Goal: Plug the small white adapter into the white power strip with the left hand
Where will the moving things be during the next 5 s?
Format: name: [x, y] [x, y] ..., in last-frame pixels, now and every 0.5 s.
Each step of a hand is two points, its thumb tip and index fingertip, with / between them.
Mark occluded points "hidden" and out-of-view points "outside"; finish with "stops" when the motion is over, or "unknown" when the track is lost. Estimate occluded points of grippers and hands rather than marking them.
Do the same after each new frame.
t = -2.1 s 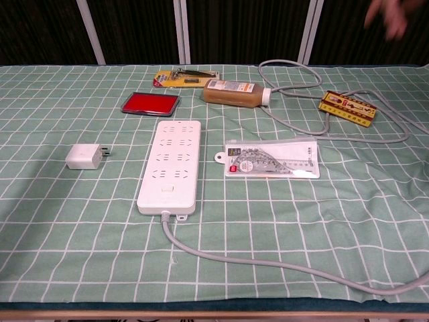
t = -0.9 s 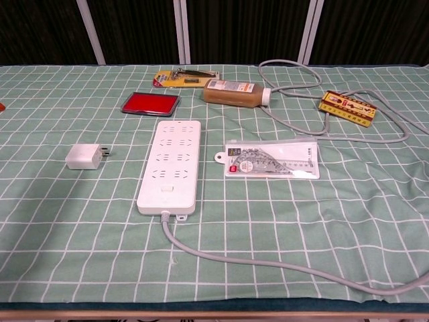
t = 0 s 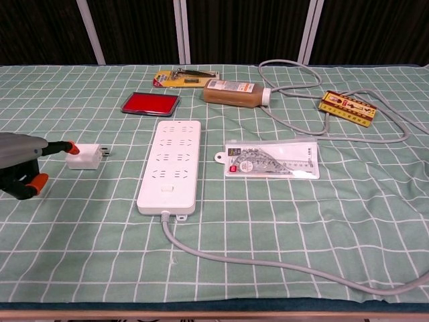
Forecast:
small white adapter: [85, 156] [84, 156] [82, 156] [73, 164] [73, 164] [73, 164] [73, 164] [74, 164] [80, 164] [93, 164] [99, 165]
left robot hand: [46, 176]/[78, 152] [48, 178]/[79, 155] [44, 186]/[76, 161] [29, 194]/[62, 170] [23, 189]/[53, 152] [13, 183]/[42, 132] [6, 196]/[36, 149] [23, 199]/[51, 154] [35, 201]/[63, 154] [52, 200]/[82, 151] [62, 200]/[93, 151]

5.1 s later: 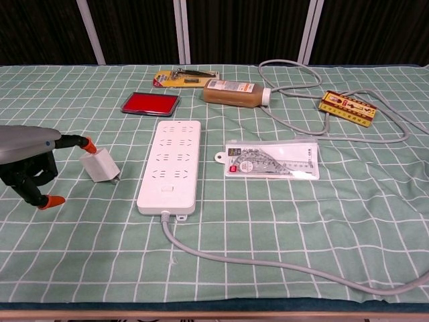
small white adapter: [100, 166] [98, 166] [98, 166] [98, 166] [98, 166] [98, 166] [98, 166] [101, 162] [101, 142] [113, 110] [140, 103]
left robot hand: [64, 200]/[95, 152] [62, 177]/[90, 126] [60, 168]/[86, 126] [66, 169]/[94, 135] [64, 172]/[89, 144] [84, 172]/[106, 150] [95, 176]/[115, 157] [99, 170]/[113, 155] [102, 147]/[114, 135] [114, 116]/[127, 105] [141, 108]/[154, 97]

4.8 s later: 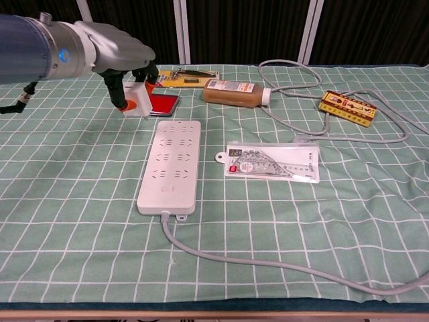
small white adapter: [135, 99] [147, 109] [154, 116] [155, 120] [158, 124] [160, 125] [159, 126] [159, 131] stops
left robot hand: [135, 105]/[148, 94] [150, 114]/[164, 102] [157, 122]/[171, 110] [158, 126]/[171, 116] [161, 130]/[173, 119] [163, 132]/[174, 121] [162, 133]/[174, 122] [162, 140]/[174, 128] [166, 131]/[179, 114] [170, 116]/[187, 89] [195, 78]/[209, 85]

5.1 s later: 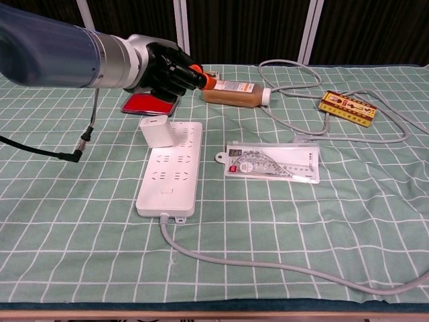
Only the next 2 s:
left robot hand: [200, 69]/[214, 85] [182, 84]/[197, 97] [187, 92]/[201, 105] stops

